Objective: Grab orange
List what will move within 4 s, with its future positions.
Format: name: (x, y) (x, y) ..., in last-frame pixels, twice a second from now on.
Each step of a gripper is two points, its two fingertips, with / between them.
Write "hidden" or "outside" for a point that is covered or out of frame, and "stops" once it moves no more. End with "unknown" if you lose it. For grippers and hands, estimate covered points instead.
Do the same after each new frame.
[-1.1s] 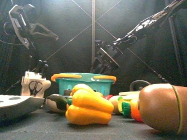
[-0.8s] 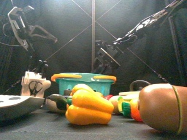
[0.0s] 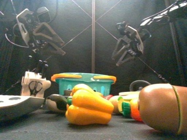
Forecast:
grey toy pot with black handle and lid: (65, 103) (65, 103) (65, 103) (65, 103) (65, 103) (65, 103) (65, 103) (63, 103) (61, 102)
left gripper: (64, 44)/(65, 54) (79, 51)/(79, 61) (98, 64)/(94, 73) (98, 75)/(92, 81) (98, 86)/(89, 88) (98, 97)/(86, 96) (98, 97)/(85, 97) (99, 100)/(86, 101) (99, 102)/(86, 103)
right gripper: (113, 58)/(117, 65) (122, 61)/(127, 68) (125, 65)/(129, 71) (125, 66)/(130, 72) (126, 67)/(130, 73) (127, 68)/(131, 74) (127, 70)/(131, 76) stops

